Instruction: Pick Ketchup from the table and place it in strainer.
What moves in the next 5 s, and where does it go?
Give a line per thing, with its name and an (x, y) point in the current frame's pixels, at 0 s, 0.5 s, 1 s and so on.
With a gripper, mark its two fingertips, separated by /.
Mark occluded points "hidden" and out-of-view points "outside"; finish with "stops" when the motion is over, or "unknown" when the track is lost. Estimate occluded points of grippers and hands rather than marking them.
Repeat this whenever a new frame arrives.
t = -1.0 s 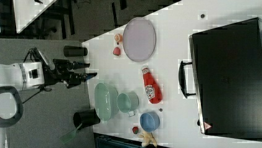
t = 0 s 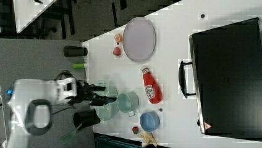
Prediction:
red ketchup bottle: (152, 87) (152, 87) (152, 87) (152, 85) (150, 84) (141, 85) (119, 87) (97, 89) (93, 96) (98, 100) (105, 102)
black robot gripper: (116, 99)/(105, 88) (131, 91)/(124, 86) (145, 87)/(140, 86) (154, 88)/(148, 87) (156, 88)/(151, 87) (148, 88)/(143, 88) (126, 91)/(121, 91) (104, 94)/(100, 94) (99, 101)/(95, 100) (102, 104)/(98, 104) (108, 107)/(104, 106)

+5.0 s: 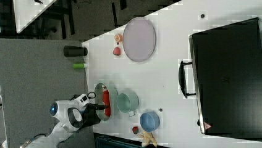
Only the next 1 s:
black robot gripper: (108, 107)/(105, 106) (100, 94)/(93, 90) (92, 82)/(80, 74)

